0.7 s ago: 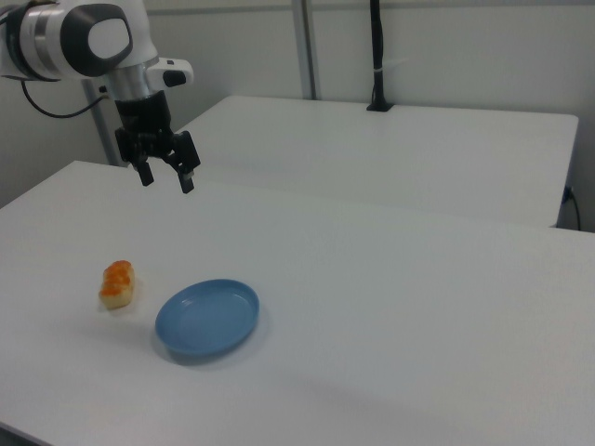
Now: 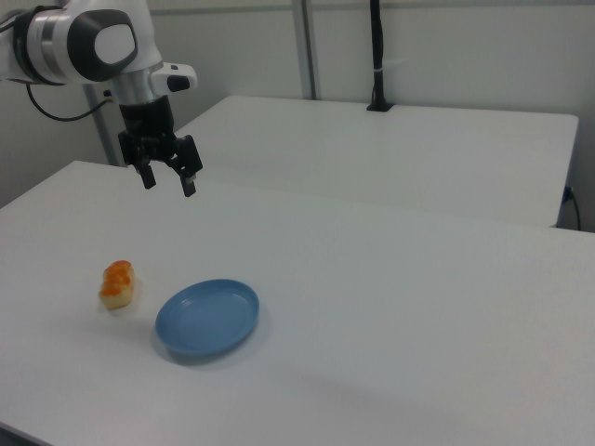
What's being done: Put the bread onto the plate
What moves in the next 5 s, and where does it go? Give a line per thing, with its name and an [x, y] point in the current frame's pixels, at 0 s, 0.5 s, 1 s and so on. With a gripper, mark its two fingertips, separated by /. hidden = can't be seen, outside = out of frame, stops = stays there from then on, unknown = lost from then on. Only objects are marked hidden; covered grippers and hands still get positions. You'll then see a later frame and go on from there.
bread loaf: [117, 284] [117, 284] [117, 284] [117, 284] [117, 284] [136, 269] [155, 253] [174, 246] [195, 295] [201, 308] [201, 308]
gripper: [191, 193]/[155, 187] [189, 193]/[152, 187] [167, 215]/[130, 211] [147, 252]/[108, 251] [137, 280]/[98, 281] [132, 290]/[112, 291] [140, 244]/[121, 245] [193, 255]/[172, 255] [216, 309]/[190, 309] [230, 277]/[190, 277] [213, 187]/[173, 184]

